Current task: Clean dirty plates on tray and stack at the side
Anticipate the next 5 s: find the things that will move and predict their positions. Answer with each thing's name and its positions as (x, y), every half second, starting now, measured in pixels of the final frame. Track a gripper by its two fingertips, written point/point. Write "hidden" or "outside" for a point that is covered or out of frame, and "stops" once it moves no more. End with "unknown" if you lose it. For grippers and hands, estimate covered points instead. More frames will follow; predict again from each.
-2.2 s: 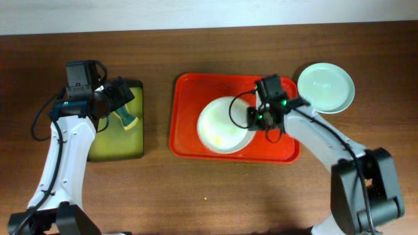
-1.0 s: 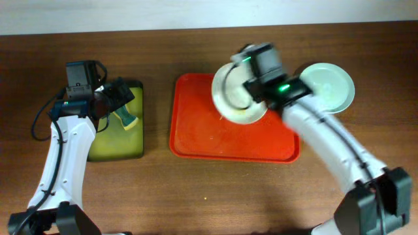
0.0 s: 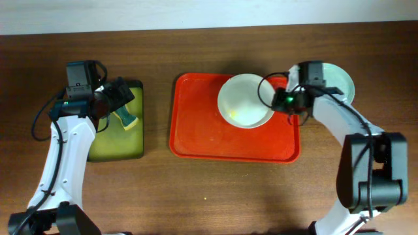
white plate: (246, 101) (228, 109) (225, 109) (218, 109) (213, 109) (211, 109) (208, 110) (208, 110) (209, 111) (215, 111) (238, 97)
green and yellow sponge: (125, 116) (125, 116) (123, 110) (174, 110) (203, 105) (197, 102) (175, 107) (119, 111) (122, 120) stops
robot's left gripper: (97, 107)/(126, 89) (121, 111)/(126, 108) (117, 102)/(117, 102) (197, 101)/(197, 101) (190, 99)/(190, 99) (211, 108)/(211, 108) (178, 91)/(178, 91) (112, 108)/(112, 108) (103, 117)/(128, 101) (96, 111)/(123, 93) (96, 111)/(123, 93)
robot's right gripper: (275, 103)/(275, 103) (255, 112)/(255, 112) (253, 112)/(253, 112) (241, 113)/(241, 113) (239, 114)/(239, 114) (238, 114)/(238, 114) (237, 115)/(237, 115) (237, 114)/(237, 114) (237, 114)/(237, 115) (243, 115)/(243, 115) (254, 78)/(254, 78)

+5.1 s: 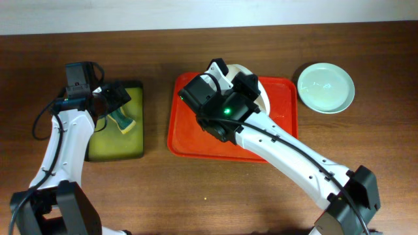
white plate: (242, 94) (280, 86) (326, 82) (326, 87) stops
robot's right gripper: (253, 77)/(253, 77) (260, 86)/(260, 86) (357, 91)/(357, 91) (348, 85)/(371, 100) (334, 118)/(365, 135) (332, 117)/(361, 135) (296, 133)/(331, 133) (290, 148)/(324, 143) (297, 139)/(332, 137) (294, 141)/(328, 140) (294, 141)/(328, 140)

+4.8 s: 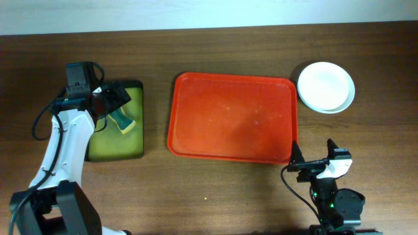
robot's left gripper: (96, 111)/(123, 93) (96, 111)/(123, 93) (83, 120)/(117, 104) (96, 151)/(131, 143) (103, 147)/(139, 145) stops

